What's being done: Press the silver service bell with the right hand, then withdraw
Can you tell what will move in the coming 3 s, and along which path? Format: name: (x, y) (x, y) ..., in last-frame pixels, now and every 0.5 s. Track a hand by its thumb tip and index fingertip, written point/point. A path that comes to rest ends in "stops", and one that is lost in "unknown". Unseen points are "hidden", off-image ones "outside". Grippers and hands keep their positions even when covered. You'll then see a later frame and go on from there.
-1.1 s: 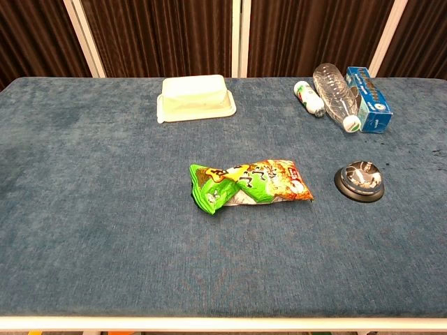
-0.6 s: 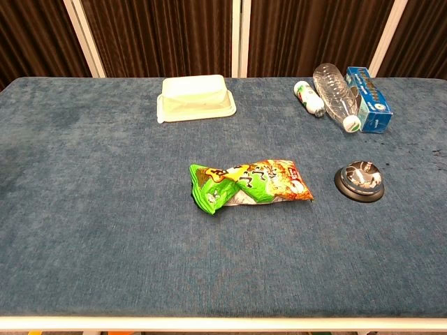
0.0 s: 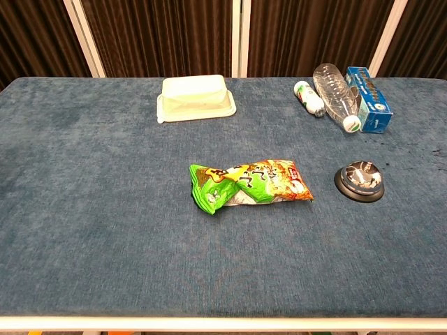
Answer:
right robot hand: outside (433, 182)/(391, 154) (409, 186)/(369, 160) (408, 180)/(368, 152) (408, 192)/(367, 162) (412, 186)/(371, 158) outside

